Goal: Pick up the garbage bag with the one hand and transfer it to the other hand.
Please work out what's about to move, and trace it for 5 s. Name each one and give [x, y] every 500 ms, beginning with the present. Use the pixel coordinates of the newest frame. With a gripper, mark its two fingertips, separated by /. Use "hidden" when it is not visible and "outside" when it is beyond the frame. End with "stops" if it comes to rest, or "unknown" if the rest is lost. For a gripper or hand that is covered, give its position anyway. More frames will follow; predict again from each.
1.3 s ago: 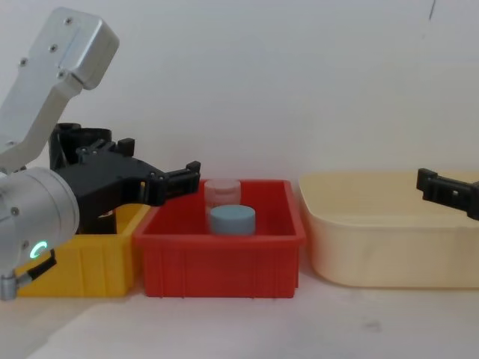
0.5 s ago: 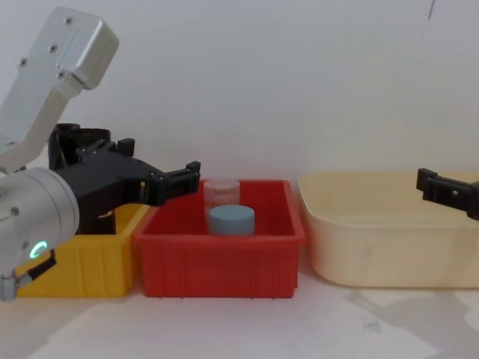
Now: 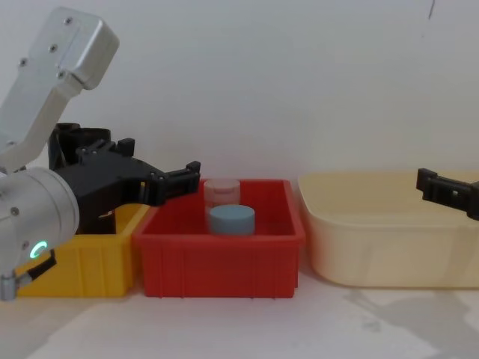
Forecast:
black garbage bag roll: [95, 200] [95, 200] [95, 200] [95, 200] [95, 200] [95, 200] [95, 200] [95, 173] [96, 146] [115, 127] [163, 118]
robot's left gripper: [138, 144]/[200, 169] [119, 142]/[183, 165] [51, 154]/[117, 175] [27, 171]/[90, 188] [45, 172]/[105, 186] [64, 160]/[121, 173] [77, 151]/[132, 165] [92, 151]/[126, 160] [93, 127]/[121, 135] [106, 60]/[134, 66] [166, 45]/[193, 49]
robot's right gripper: [421, 175]/outside [421, 175]/outside [421, 175]/outside [421, 175]/outside [421, 175]/outside [421, 175]/outside [421, 175]/outside [421, 175]/outside [421, 175]/outside [420, 173]/outside [391, 138]/[453, 128]

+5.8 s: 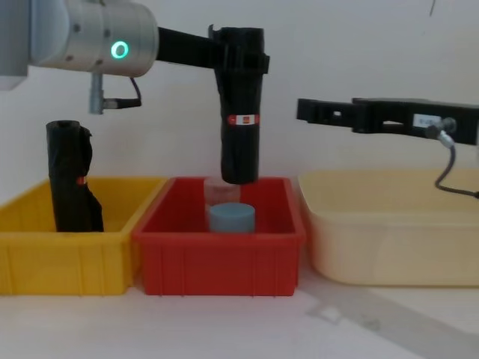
black garbage bag roll: [240, 105] [265, 106] [270, 107] stops
robot's left gripper: [241, 59]/[268, 63] [266, 60]/[293, 64] [274, 61]/[302, 65] stops
robot's right gripper: [300, 105]/[352, 102] [275, 108]/[327, 108] [288, 130]/[340, 134] [287, 139]/[338, 148] [285, 128]/[336, 139] [285, 122]/[335, 133] [283, 128]/[334, 137] [281, 137]/[332, 143] [267, 139]/[319, 140] [249, 133]/[302, 132] [230, 131]/[284, 130]

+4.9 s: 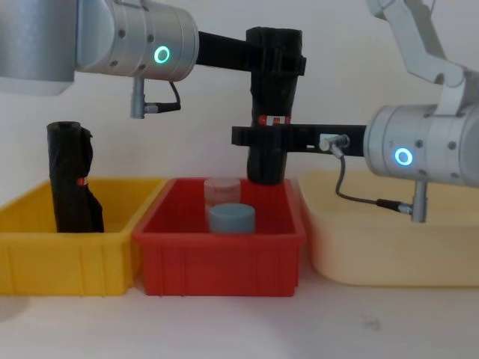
black garbage bag roll: [272, 105] [269, 105] [266, 103] [266, 101] [285, 91] [330, 84] [377, 92] [380, 154] [387, 205] [417, 226] [421, 230]
robot's left gripper: [277, 61]/[305, 65] [277, 61]/[305, 65] [277, 61]/[305, 65] [276, 61]/[306, 65] [264, 59]/[317, 66] [251, 45]/[307, 48] [229, 43]/[285, 37] [187, 63]/[243, 58] [164, 77]/[221, 73] [157, 81]/[214, 77] [155, 82]/[212, 78]
robot's right gripper: [233, 132]/[287, 131] [220, 129]/[273, 128] [221, 129]/[262, 128] [226, 128]/[255, 128] [243, 118]/[272, 118] [302, 98]/[332, 99] [354, 112]/[384, 112] [358, 125]/[395, 122] [353, 113]/[406, 107] [339, 85]/[392, 76] [294, 98]/[344, 85]

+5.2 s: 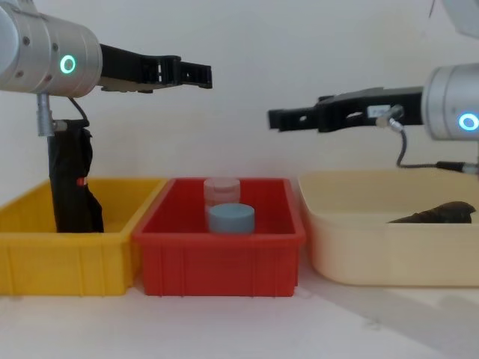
toothpick jar with blue lid: [232, 243] [232, 243] [232, 243] [232, 243] [232, 243] [232, 243] [232, 243] [234, 242] [237, 222] [239, 197] [248, 179]
robot's right gripper: [269, 116]/[317, 101] [201, 170]/[247, 149] [165, 194]/[212, 172] [164, 197]/[209, 171] [181, 199]/[222, 171] [196, 202]/[235, 175] [206, 212]/[244, 185] [217, 223]/[254, 197] [221, 222]/[247, 206] [216, 207]/[243, 194] [239, 135]/[269, 129]

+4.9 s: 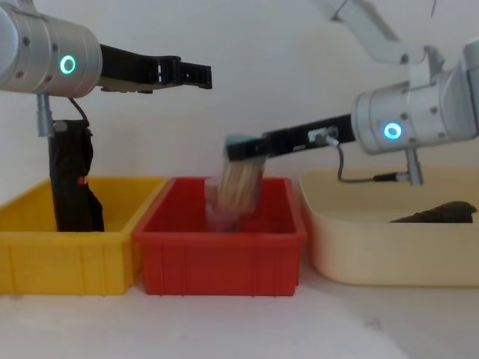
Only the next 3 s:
toothpick jar with blue lid: [242, 177] [273, 187] [304, 198] [335, 209] [336, 209] stops
robot's right gripper: [229, 150]/[258, 143] [291, 96]/[323, 95] [362, 83]/[396, 87] [387, 87]/[439, 94] [366, 86]/[416, 89] [317, 87]/[365, 83] [248, 97]/[294, 84]

